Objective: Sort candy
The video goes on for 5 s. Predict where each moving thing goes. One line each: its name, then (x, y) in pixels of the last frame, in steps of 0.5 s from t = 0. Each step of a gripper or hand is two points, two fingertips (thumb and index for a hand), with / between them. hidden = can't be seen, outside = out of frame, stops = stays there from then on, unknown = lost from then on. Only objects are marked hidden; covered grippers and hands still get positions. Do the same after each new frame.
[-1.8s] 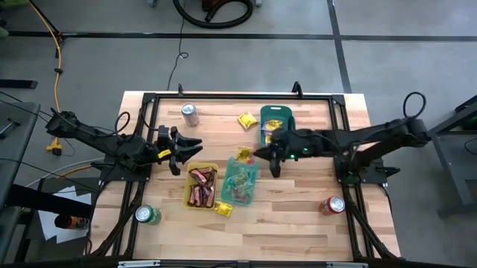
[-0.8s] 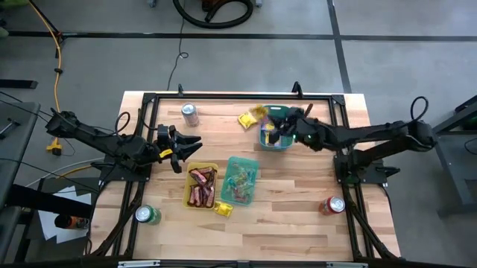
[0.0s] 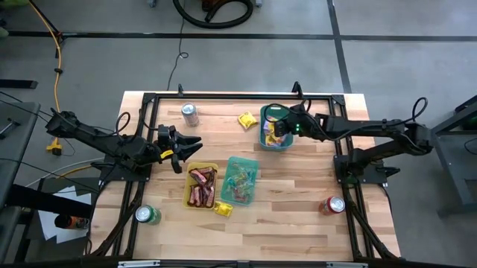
yellow candy packet: (247, 120) (247, 120) (248, 120) (249, 121) (249, 122) hidden hidden (247, 141) (248, 143) stops
robot's right gripper: (277, 123)/(283, 121) (255, 109)/(264, 105) (238, 114)/(248, 109) (241, 125)/(251, 120) (242, 127)/(252, 123) (245, 125)/(246, 125) (239, 112)/(239, 111) (247, 138)/(247, 138) (246, 149)/(246, 149) stops

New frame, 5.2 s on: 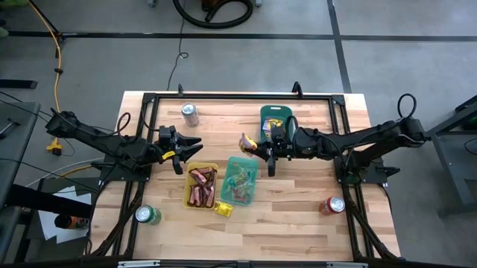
yellow candy packet: (247, 144) (257, 135) (266, 127) (268, 121) stops
robot's left gripper: (202, 140)/(203, 146) (201, 140)/(203, 145) (201, 140)/(203, 145) (201, 140)/(203, 145) (201, 140)/(203, 145) (201, 140)/(203, 145) (201, 140)/(203, 145) (201, 140)/(203, 145) (201, 140)/(203, 145) (205, 143)/(205, 150) (210, 175)/(209, 189)
robot's right gripper: (245, 148)/(245, 148) (277, 118)/(277, 118) (276, 118)/(279, 117) (261, 127)/(268, 125) (240, 150)/(240, 142) (240, 154)/(241, 141) stops

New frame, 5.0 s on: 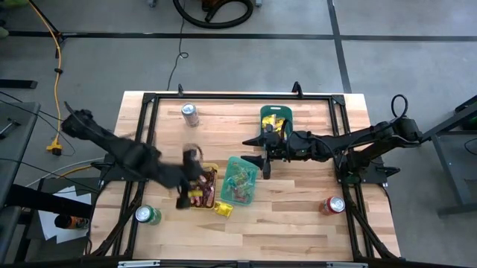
yellow candy packet: (223, 209) (224, 210) (224, 210) hidden hidden (225, 205) (218, 163) (212, 155) (212, 149) stops
robot's left gripper: (210, 175)/(209, 189) (216, 200)/(212, 211) (226, 206)/(221, 218) (225, 206)/(220, 216) (223, 210)/(222, 212) (222, 207)/(222, 207) (214, 160)/(214, 160) (210, 156)/(210, 156) (211, 149)/(211, 149) (212, 148)/(212, 148) (214, 152)/(214, 152)
robot's right gripper: (241, 157)/(242, 144) (241, 157)/(242, 144) (241, 158)/(243, 145) (241, 158)/(243, 145) (241, 158)/(243, 146) (241, 156)/(243, 144) (240, 153)/(241, 141) (240, 155)/(241, 142) (238, 156)/(239, 143) (221, 152)/(223, 138) (218, 155)/(220, 142)

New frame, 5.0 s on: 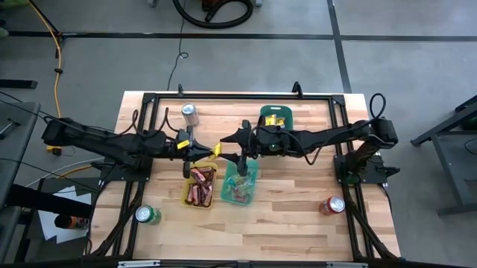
yellow candy packet: (215, 151) (217, 153) (216, 154) (224, 155) (259, 147) (279, 141) (277, 137) stops
robot's left gripper: (214, 152)/(214, 152) (216, 153)/(216, 153) (216, 152)/(216, 153) (213, 149)/(213, 157) (201, 143)/(203, 151) (204, 141)/(205, 149) (204, 139)/(205, 147) (204, 140)/(205, 148) (192, 141)/(192, 141) (183, 140)/(183, 140) (185, 144)/(185, 144)
robot's right gripper: (218, 155)/(220, 142) (218, 157)/(220, 145) (219, 152)/(219, 151) (224, 148)/(224, 148) (262, 143)/(262, 143) (282, 126)/(282, 126) (276, 121)/(277, 121) (275, 121)/(280, 116) (280, 123)/(280, 122) (281, 124)/(281, 124) (280, 130)/(280, 130)

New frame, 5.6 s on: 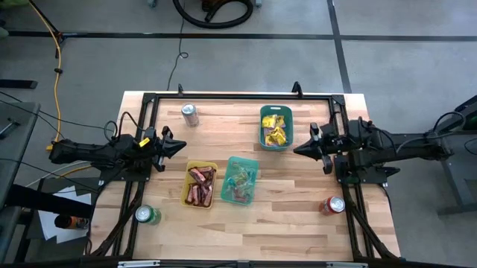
robot's left gripper: (187, 144)/(187, 144) (187, 144)/(187, 144) (186, 144)/(186, 144) (186, 144)/(186, 144) (183, 143)/(183, 143) (188, 155)/(188, 155) stops

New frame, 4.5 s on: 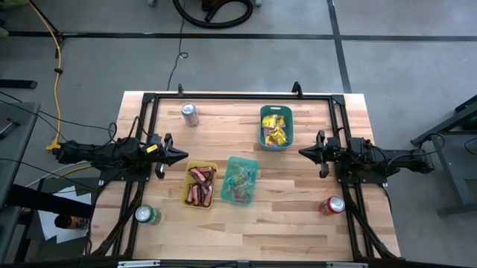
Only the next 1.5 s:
human hand: outside (0, 237)/(3, 242) (7, 229)/(9, 237) (6, 230)/(8, 237)

